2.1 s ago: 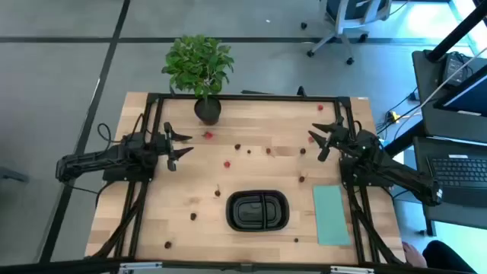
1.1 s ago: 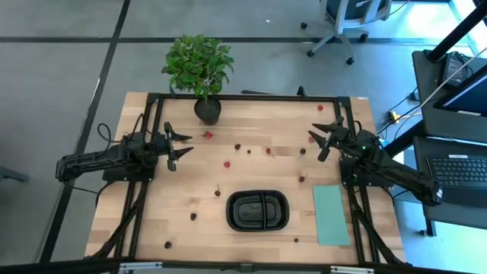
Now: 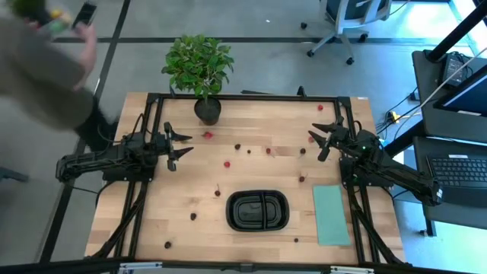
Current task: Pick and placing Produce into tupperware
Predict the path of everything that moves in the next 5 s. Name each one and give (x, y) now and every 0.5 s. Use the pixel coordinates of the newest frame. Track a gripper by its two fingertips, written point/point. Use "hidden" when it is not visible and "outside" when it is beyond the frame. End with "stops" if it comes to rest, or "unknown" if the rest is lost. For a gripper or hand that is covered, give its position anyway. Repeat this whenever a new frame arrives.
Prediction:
robot's right gripper: (309, 131)/(312, 125) (309, 131)/(312, 125) (309, 131)/(312, 125) (308, 132)/(311, 127) (307, 141)/(309, 130) (307, 138)/(311, 129) (304, 143)/(310, 137) (299, 151)/(306, 143) (299, 155)/(307, 148) stops

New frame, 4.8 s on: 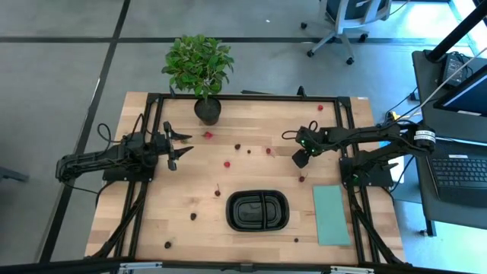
robot's right gripper: (298, 156)/(307, 149) (300, 154)/(305, 149) (301, 153)/(304, 150) (291, 154)/(294, 151) (273, 189)/(273, 183) (269, 208)/(269, 202) (272, 210)/(271, 204) (272, 213)/(271, 203) (284, 207)/(283, 196) (294, 183)/(297, 174) (298, 176)/(303, 167)

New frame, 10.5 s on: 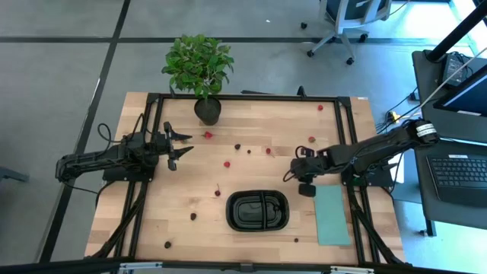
robot's right gripper: (295, 178)/(295, 174) (274, 196)/(274, 192) (272, 208)/(271, 204) (272, 208)/(271, 204) (272, 211)/(270, 201) (275, 192)/(275, 180) (273, 154)/(277, 144) (271, 155)/(275, 147) (270, 159)/(273, 151) (271, 158)/(272, 156) (273, 158)/(273, 158)

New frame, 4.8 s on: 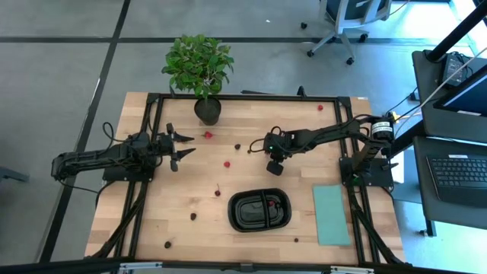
robot's right gripper: (272, 157)/(272, 156) (277, 164)/(277, 164) (279, 196)/(279, 196) (278, 204)/(278, 204) (279, 205)/(279, 205) (279, 208)/(280, 202) (288, 225)/(287, 217) (298, 244)/(296, 236) (299, 242)/(297, 235) (298, 243)/(297, 237) (297, 244)/(295, 238)

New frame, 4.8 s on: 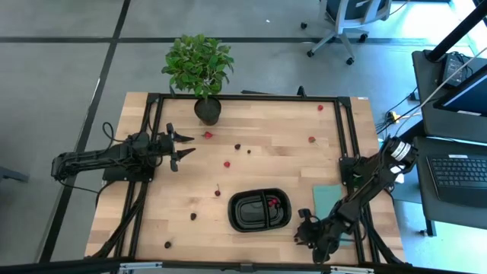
blueberry: (296, 240) (296, 240) (295, 240) (292, 241) (274, 218) (255, 209) (255, 210) hidden hidden (253, 205) (253, 205)
robot's right gripper: (297, 245)/(295, 239) (296, 243)/(294, 237) (295, 241)/(294, 239) (291, 243)/(290, 240) (272, 221)/(271, 219) (254, 208)/(253, 206) (254, 208)/(253, 206) (254, 209)/(252, 204) (258, 206)/(256, 202) (285, 176)/(285, 170) (296, 141)/(303, 131)

